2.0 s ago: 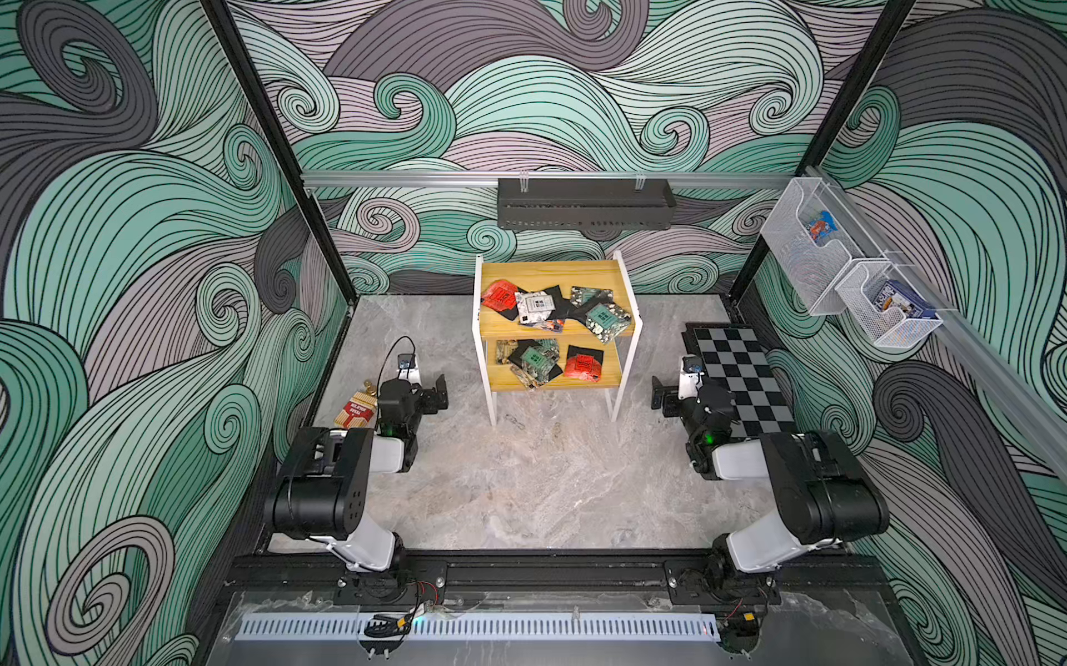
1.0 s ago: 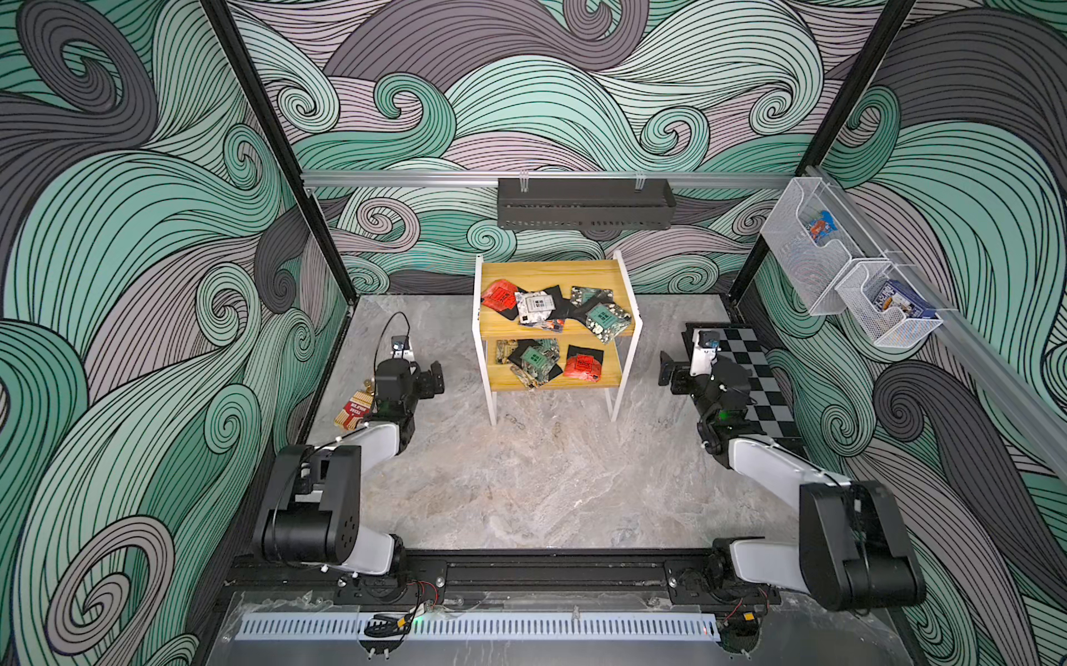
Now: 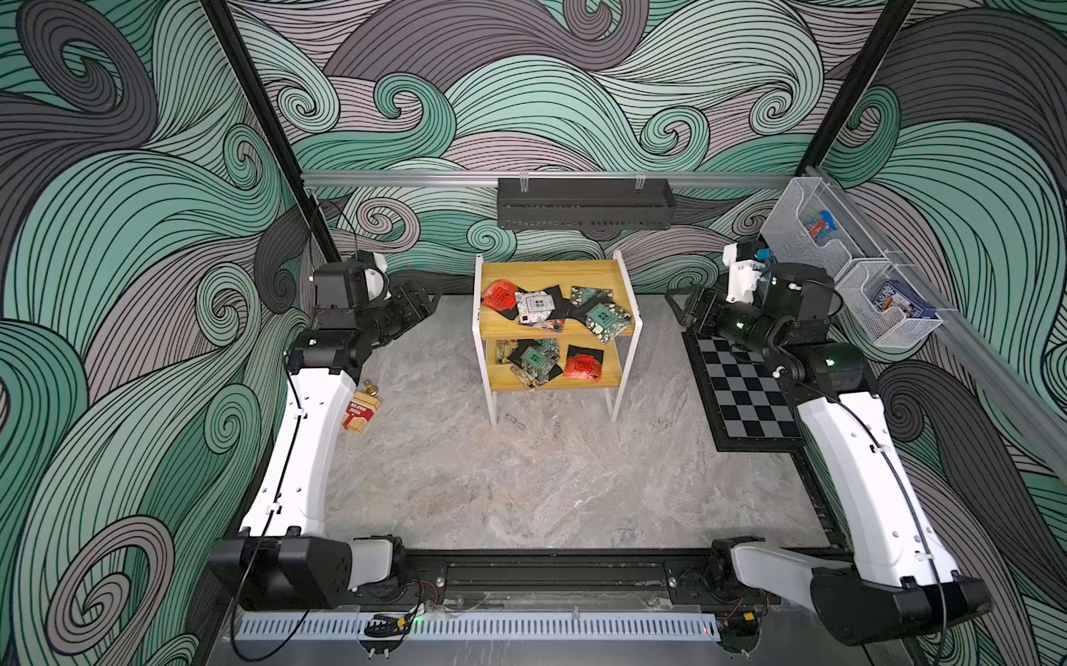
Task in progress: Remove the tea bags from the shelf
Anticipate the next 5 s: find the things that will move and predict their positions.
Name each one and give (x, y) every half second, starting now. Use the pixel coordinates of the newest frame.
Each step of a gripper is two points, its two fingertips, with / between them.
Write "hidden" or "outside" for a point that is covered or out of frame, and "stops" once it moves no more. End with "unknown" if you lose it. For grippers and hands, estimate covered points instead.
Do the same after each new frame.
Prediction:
robot's left gripper: (418, 308)/(439, 292) (453, 306)/(472, 294) (467, 308)/(480, 301) (469, 309)/(480, 302) (469, 309)/(480, 303) (469, 309)/(480, 303) (469, 309)/(480, 303) (466, 309)/(482, 300) (462, 306)/(483, 293) (444, 323)/(469, 308) (441, 358)/(465, 343)
robot's right gripper: (669, 294)/(695, 300) (607, 327)/(635, 313) (582, 345)/(605, 324) (587, 336)/(603, 320) (591, 332)/(598, 325) (593, 327)/(596, 325) (599, 317)/(599, 317) (599, 305)/(599, 305) (656, 286)/(656, 286) (688, 327)/(688, 327) (670, 363)/(670, 363)

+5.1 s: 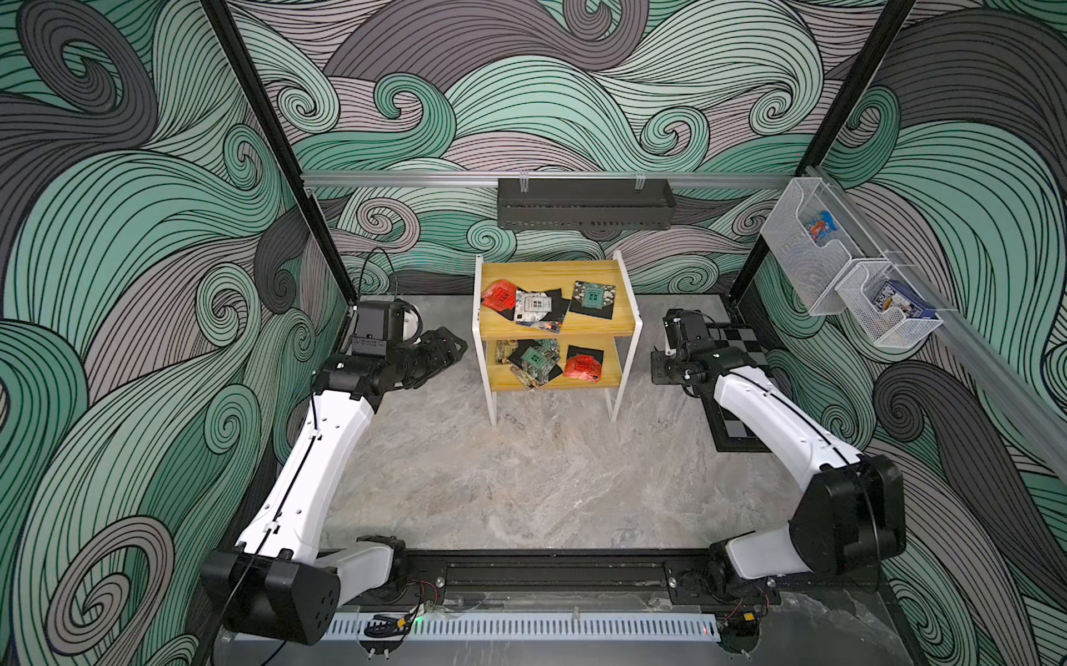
robot's left gripper: (441, 361)/(465, 345) (441, 363)/(465, 347) (442, 363)/(466, 347) (442, 363)/(465, 347) (437, 350)/(461, 335) (436, 321)/(461, 307) (451, 316)/(475, 303) (453, 325)/(477, 312) stops
robot's right gripper: (668, 365)/(668, 365) (650, 375)/(650, 375) (637, 381)/(637, 381) (627, 376)/(637, 377) (647, 353)/(663, 358) (663, 342)/(683, 348) (666, 312)/(695, 315) (613, 315)/(645, 296) (587, 326)/(615, 296) (582, 309)/(609, 284) (571, 307)/(597, 287)

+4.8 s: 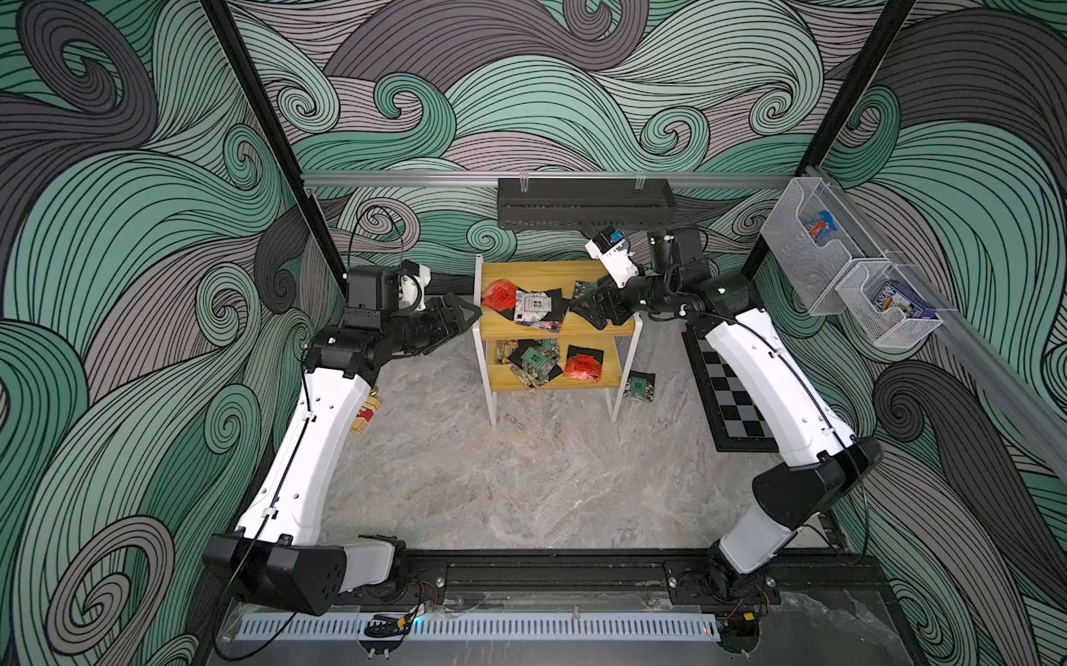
robot's right gripper: (573, 306)/(599, 285) (576, 314)/(602, 294) (568, 333)/(593, 303) (572, 342)/(595, 311) (584, 337)/(599, 319) (591, 334)/(599, 325) (596, 333)/(599, 329) (601, 323)/(602, 322) (624, 307)/(624, 306) (669, 317)/(670, 317) (704, 350)/(704, 350)

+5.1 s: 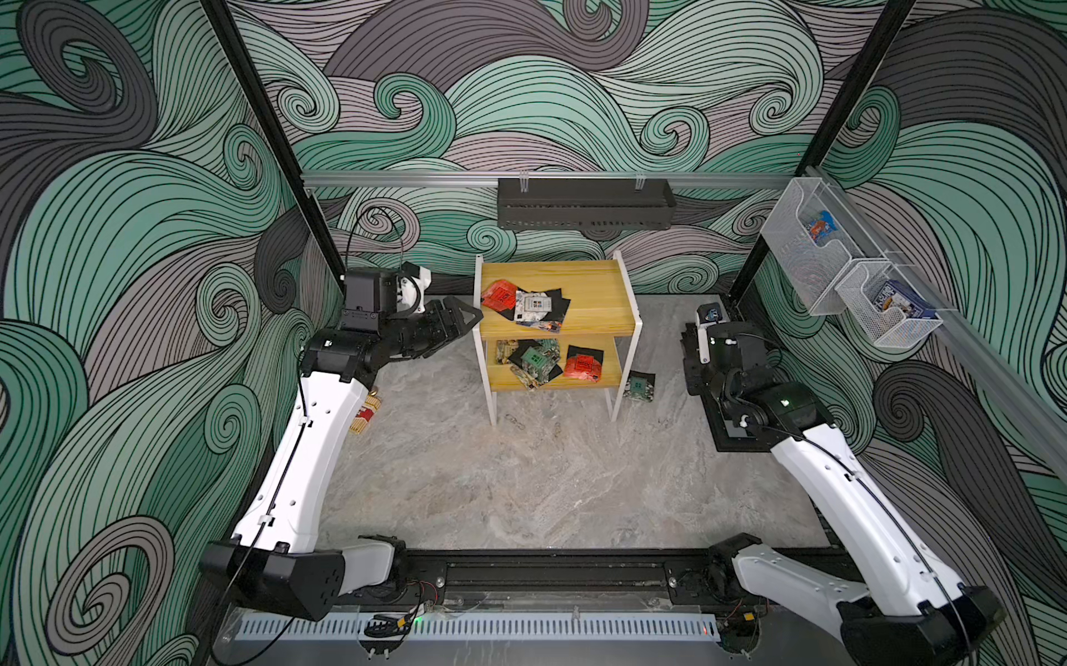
green tea bag: hidden (695, 411) (685, 431) (668, 436) (657, 433) stops
robot's left gripper: (457, 329)/(480, 315) (458, 333)/(481, 319) (458, 335)/(481, 321) (457, 335)/(480, 321) (457, 335)/(480, 321) (457, 335)/(480, 321) (455, 330)/(476, 318) (453, 316)/(474, 304) (458, 308)/(479, 296) (457, 313)/(479, 301) (457, 318)/(479, 306)
robot's right gripper: (705, 355)/(705, 355) (701, 397)/(701, 397) (682, 417)/(682, 417) (654, 426)/(654, 426) (639, 422)/(650, 423) (642, 407)/(657, 409) (655, 382)/(675, 383) (647, 342)/(672, 337) (603, 307)/(627, 300) (561, 288)/(579, 286) (548, 292)/(566, 292)

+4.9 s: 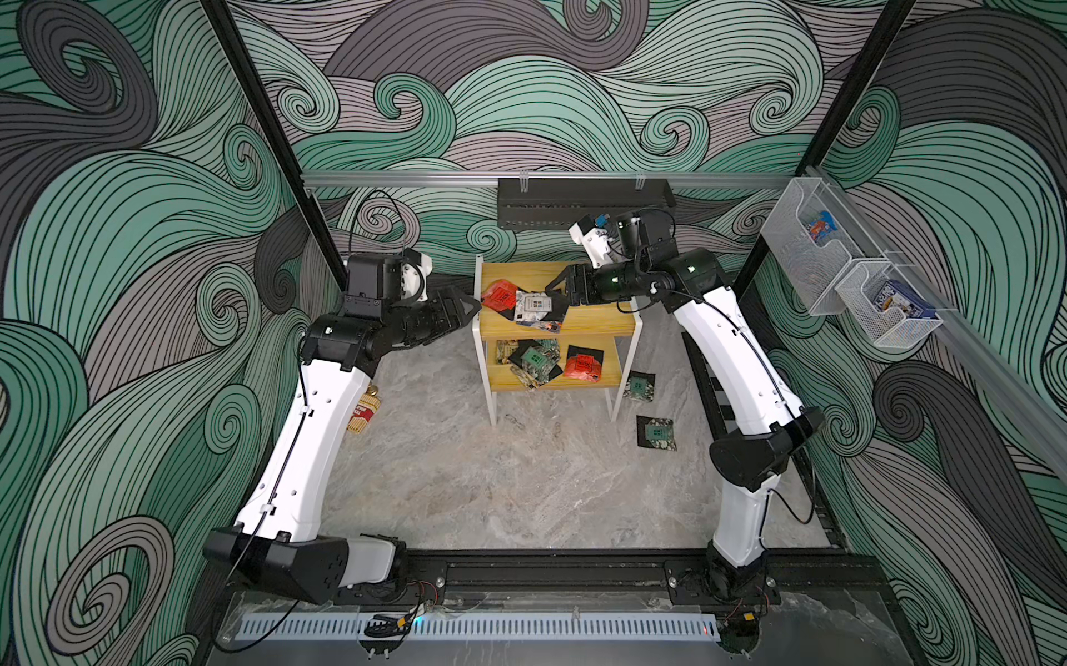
white tea bag: (539, 306) (539, 306) (537, 306) (540, 305) (547, 296) (560, 290) (575, 290) (600, 319) (622, 372) (628, 432) (636, 461)
robot's left gripper: (457, 317)/(479, 306) (458, 319)/(480, 308) (457, 320)/(480, 309) (457, 320)/(479, 309) (457, 320)/(479, 309) (457, 320)/(479, 309) (456, 321)/(478, 310) (456, 332)/(478, 321) (454, 360)/(476, 350) (450, 391)/(473, 380) (450, 403)/(473, 392)
robot's right gripper: (548, 291)/(566, 290) (544, 297)/(563, 296) (548, 297)/(559, 296) (556, 292)/(557, 292) (568, 273)/(568, 273) (577, 259)/(577, 259) (594, 254)/(594, 254) (619, 287)/(619, 287) (647, 347)/(647, 347) (645, 412)/(645, 412) (655, 442)/(655, 442)

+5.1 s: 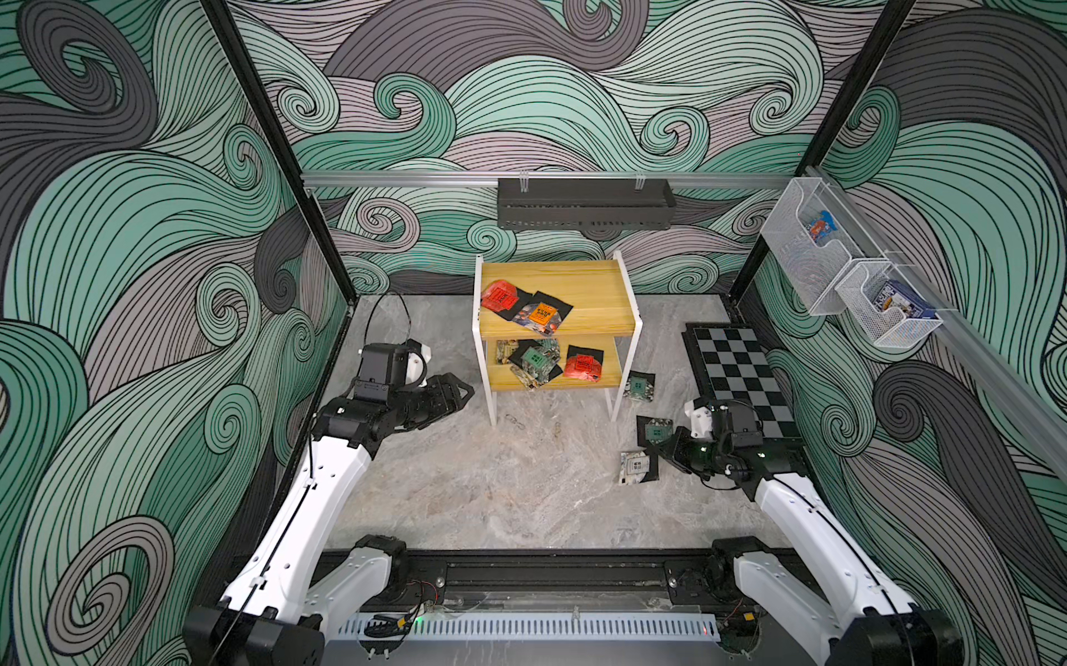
robot's left gripper: (451, 402)/(473, 391) (451, 403)/(473, 392) (452, 402)/(473, 390) (451, 400)/(473, 389) (450, 385)/(472, 373) (445, 356)/(468, 345) (451, 338)/(474, 326) (456, 337)/(478, 325) stops
robot's right gripper: (657, 448)/(657, 448) (653, 457)/(653, 457) (650, 457)/(652, 458) (646, 456)/(655, 462) (651, 406)/(666, 411) (640, 372)/(660, 367) (609, 354)/(632, 333) (568, 352)/(590, 314) (541, 348)/(556, 308) (528, 343)/(540, 310) (533, 338)/(541, 316)

